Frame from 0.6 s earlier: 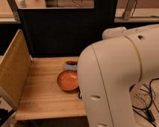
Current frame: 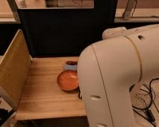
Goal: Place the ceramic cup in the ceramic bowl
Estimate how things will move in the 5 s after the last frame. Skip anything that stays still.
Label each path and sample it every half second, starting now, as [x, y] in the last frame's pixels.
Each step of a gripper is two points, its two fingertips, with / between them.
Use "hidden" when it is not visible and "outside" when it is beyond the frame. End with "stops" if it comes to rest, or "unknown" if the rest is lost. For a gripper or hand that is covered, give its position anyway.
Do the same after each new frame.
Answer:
robot gripper: [98, 68]/[113, 68] [98, 68]/[113, 68] [98, 68]/[113, 68] [97, 69]/[112, 69] [96, 70]/[111, 70] [95, 72]/[110, 72] [93, 74]/[108, 74] [94, 76]/[107, 76] [95, 78]/[105, 78] [95, 77]/[104, 77] [94, 69]/[103, 69]

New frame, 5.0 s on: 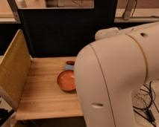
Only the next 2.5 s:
robot gripper: [94, 69]/[103, 69] [84, 68]/[93, 68] [74, 69]/[83, 69] [68, 74]/[77, 74] [67, 78]/[76, 78] [67, 79]/[78, 79]

